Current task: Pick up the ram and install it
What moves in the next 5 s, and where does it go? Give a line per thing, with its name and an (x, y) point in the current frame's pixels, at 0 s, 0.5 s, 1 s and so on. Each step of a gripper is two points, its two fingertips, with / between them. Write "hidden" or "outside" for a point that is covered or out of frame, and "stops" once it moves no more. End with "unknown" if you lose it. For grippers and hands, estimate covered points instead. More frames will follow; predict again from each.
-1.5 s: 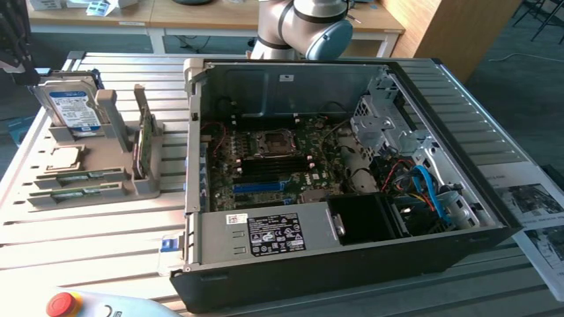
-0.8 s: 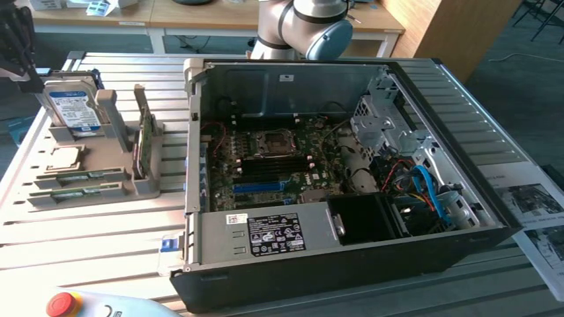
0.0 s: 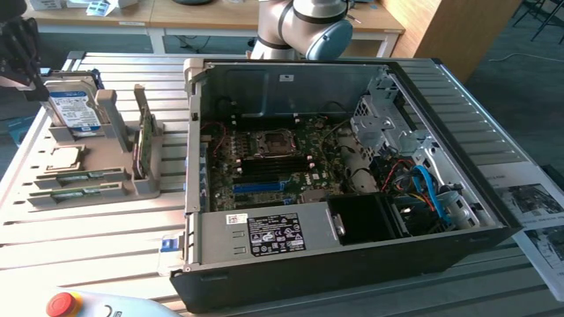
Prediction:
gripper: (43, 100)/(42, 101) (45, 105)/(45, 105) (48, 110)/(48, 110) (51, 114)/(51, 115) (58, 126)/(58, 126) (61, 131)/(61, 131) (63, 133)/(63, 134) (63, 133)/(63, 134) (62, 136)/(62, 136) (60, 140)/(60, 140) (58, 144)/(58, 144)

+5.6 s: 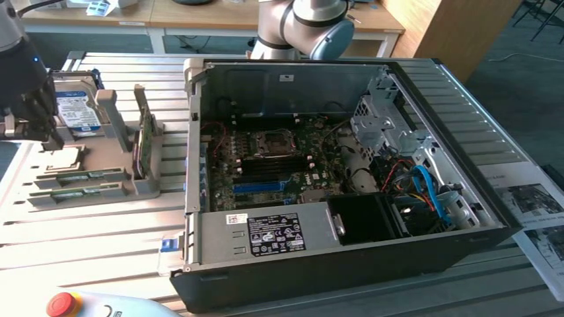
gripper: (57, 149)/(57, 149) (56, 152)/(55, 152) (56, 152)/(56, 153) (58, 155)/(58, 155) (59, 158)/(59, 158) (61, 162)/(61, 162) (63, 165)/(63, 165) (64, 167)/(64, 167) (64, 168)/(64, 168) (63, 170)/(63, 171) (62, 173)/(62, 173)

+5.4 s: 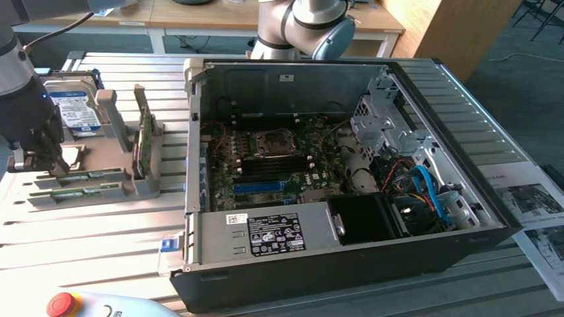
gripper: (62, 173)/(62, 174) (62, 173)/(62, 174) (62, 173)/(62, 174) (63, 171)/(61, 176) (64, 170)/(62, 177) (69, 170)/(67, 177) (73, 170)/(70, 177) (74, 170)/(72, 177) stops

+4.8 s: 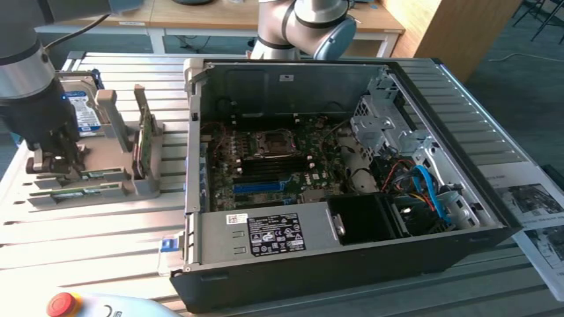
gripper: (78, 171)/(76, 178) (79, 173)/(77, 180) (81, 176)/(79, 183) (83, 179)/(81, 186) (84, 181)/(83, 188) stops

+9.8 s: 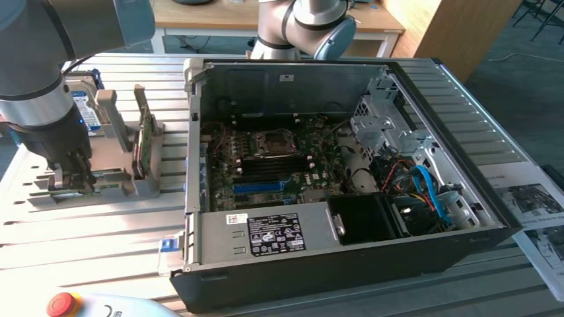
green RAM stick: (77, 194) (77, 193) (77, 193) (77, 192) (77, 192) (77, 191) (75, 190) (73, 188) (71, 186) stops
gripper: (89, 185)/(88, 191) (89, 186)/(88, 190) (89, 187)/(88, 188) (89, 187)/(88, 188) (89, 187)/(88, 188) (88, 187)/(88, 188) (87, 185)/(87, 186) (87, 184)/(86, 184) (86, 182)/(85, 182) (85, 179)/(84, 180) (83, 176)/(83, 177)

